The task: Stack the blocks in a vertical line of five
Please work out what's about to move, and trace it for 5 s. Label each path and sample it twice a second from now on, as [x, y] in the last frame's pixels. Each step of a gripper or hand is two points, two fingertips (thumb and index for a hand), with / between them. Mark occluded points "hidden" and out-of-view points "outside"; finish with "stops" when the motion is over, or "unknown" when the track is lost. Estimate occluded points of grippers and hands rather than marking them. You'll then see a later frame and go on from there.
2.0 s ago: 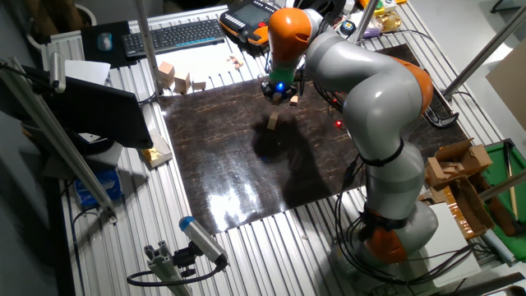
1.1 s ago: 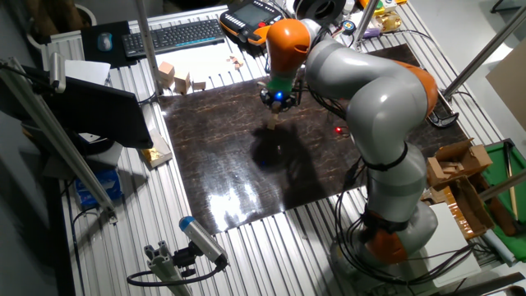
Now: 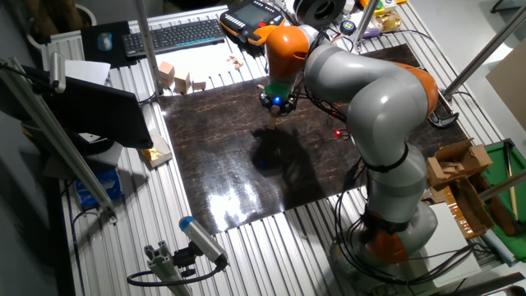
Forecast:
gripper: [270, 111]/[278, 113] [270, 112]/[278, 114] [270, 112]/[277, 114] [270, 112]/[278, 114] [270, 112]/[277, 114] [270, 112]/[278, 114] [268, 111]/[279, 115] [270, 107]/[282, 111] [275, 100]/[287, 103] [279, 100]/[290, 103] [283, 100]/[295, 102]

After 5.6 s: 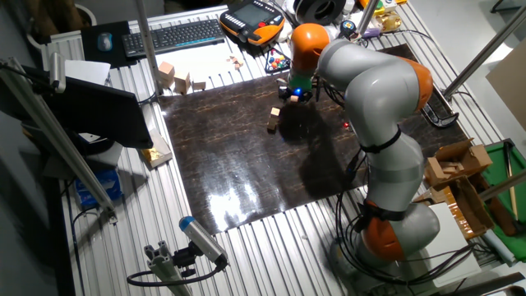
small wooden cube: [293, 100] [293, 100] [293, 100] [293, 100] [293, 100] [294, 100] [294, 97] [290, 93] [285, 88] [284, 90] [283, 92]
gripper: [284, 101]/[296, 103] [284, 101]/[296, 103] [285, 101]/[297, 102] [286, 100]/[297, 102] [286, 100]/[297, 102] [287, 100]/[297, 102] [288, 100]/[295, 101] [286, 96]/[293, 97] [281, 93]/[288, 94] [277, 94]/[285, 95] [277, 95]/[284, 97]

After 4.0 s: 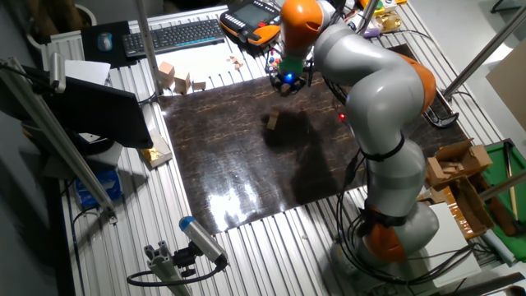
small wooden cube: [285, 88] [284, 90] [283, 92] [282, 94] [281, 98] [280, 101] [279, 104] [277, 106] stops
gripper: [280, 92]/[287, 93] [276, 95]/[284, 96] [277, 95]/[284, 96] [277, 95]/[284, 96] [275, 99]/[282, 100] [275, 103]/[282, 105] [273, 105]/[280, 107] [272, 107]/[279, 109] stops

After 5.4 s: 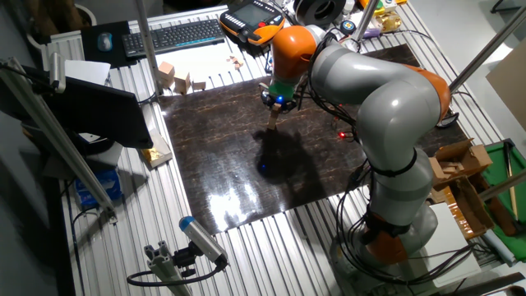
human hand: outside outside outside outside outside outside outside outside [208, 5]/[204, 12] [196, 14]/[194, 22] [205, 16]/[203, 25]
gripper: [271, 109]/[279, 111] [271, 109]/[279, 111] [271, 109]/[279, 111] [271, 108]/[279, 111] [270, 108]/[280, 111] [270, 106]/[282, 110] [275, 101]/[286, 105] [289, 98]/[289, 98] [294, 100]/[294, 100] [298, 99]/[298, 99] [299, 98]/[299, 98]

